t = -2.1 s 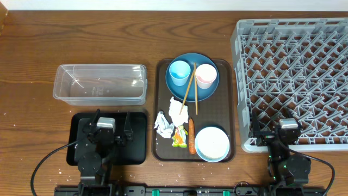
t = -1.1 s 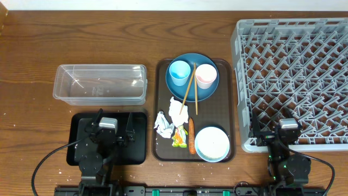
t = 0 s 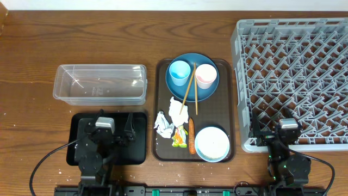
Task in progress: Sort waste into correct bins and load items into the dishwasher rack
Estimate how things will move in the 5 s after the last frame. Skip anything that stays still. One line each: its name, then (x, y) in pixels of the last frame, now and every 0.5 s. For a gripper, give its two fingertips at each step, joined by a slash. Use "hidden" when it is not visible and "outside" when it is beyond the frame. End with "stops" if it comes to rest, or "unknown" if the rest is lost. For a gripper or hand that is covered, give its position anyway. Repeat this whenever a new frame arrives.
crumpled printed paper: (164, 125) (164, 125) (164, 125) (164, 125) (164, 125) (164, 125) (164, 125) (164, 125) (163, 127) (157, 125) hidden
robot's left gripper: (104, 112)/(130, 113) (105, 118)/(134, 122) (112, 123)/(139, 118) (124, 134)/(137, 131) (131, 131)/(144, 128) (146, 124)/(161, 123) (152, 122)/(168, 121) (155, 124)/(170, 124) (159, 125)/(164, 125) (137, 119)/(138, 119) (104, 124)/(106, 123)

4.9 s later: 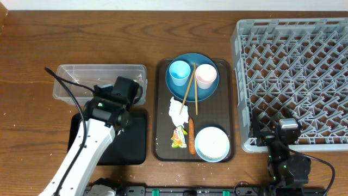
green and orange wrapper: (179, 137) (179, 137) (179, 137) (179, 137) (179, 137) (179, 137) (177, 142) (167, 139) hidden hidden hidden
robot's left gripper: (106, 121)/(108, 120) (90, 133)/(113, 124) (108, 122)/(134, 113) (143, 128)/(166, 125) (173, 134)/(190, 136) (169, 136)/(185, 138) (174, 141)/(175, 141) (149, 129)/(150, 129) (119, 125)/(121, 124) (114, 129)/(116, 129) (116, 90)/(118, 89)

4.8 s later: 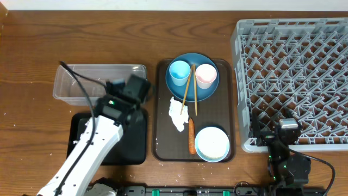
crumpled printed paper: (86, 134) hidden hidden hidden (86, 134) (86, 134) hidden hidden hidden (87, 132) (86, 105)
robot's left gripper: (119, 108)/(121, 108) (103, 89)/(109, 85) (90, 96)/(107, 86) (81, 138)/(96, 125) (74, 144)/(88, 129) (81, 149)/(93, 134) (90, 143)/(93, 140) (90, 136)/(91, 134) (80, 137)/(91, 125) (87, 137)/(90, 133) (86, 107)/(89, 104)

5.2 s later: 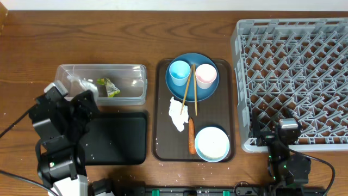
crumpled printed paper: (85, 87) (101, 75) (117, 85) stops
green and orange wrapper: (109, 87) (109, 87) hidden (104, 81) stops
robot's left gripper: (87, 93)/(90, 91) (99, 78)/(101, 76) (100, 83)/(110, 74) (136, 104)/(149, 100) (155, 109)/(169, 108) (160, 110)/(174, 109) (167, 114)/(180, 113) (168, 115)/(182, 115) (169, 116)/(183, 116) (170, 116)/(171, 116) (145, 96)/(146, 96)

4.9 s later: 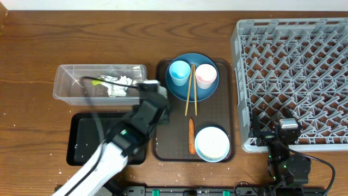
robot's left gripper: (154, 100)/(154, 100) (121, 86)/(122, 86) (112, 86)/(121, 83) (116, 96)/(132, 91) (131, 140)/(147, 135) (155, 137)/(171, 136) (171, 141)/(187, 141) (177, 142)/(193, 143) (179, 139)/(195, 140) (179, 140)/(195, 141) (175, 140)/(191, 141)

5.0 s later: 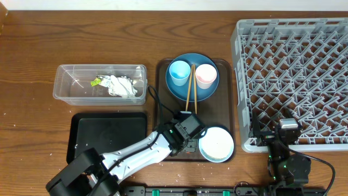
carrot: (188, 136) (187, 135) (186, 134) (186, 134) (183, 136) (170, 142) (141, 139) (115, 134) (106, 136) (100, 141) (96, 146)
robot's left gripper: (175, 140)/(191, 141) (177, 138)/(191, 139) (180, 135)/(194, 136) (180, 135)/(192, 136) (182, 136)/(187, 136) (169, 140)/(174, 140) (130, 139)/(135, 138) (104, 136)/(109, 134) (94, 140)/(99, 137) (89, 148)/(99, 140) (81, 137)/(97, 127)

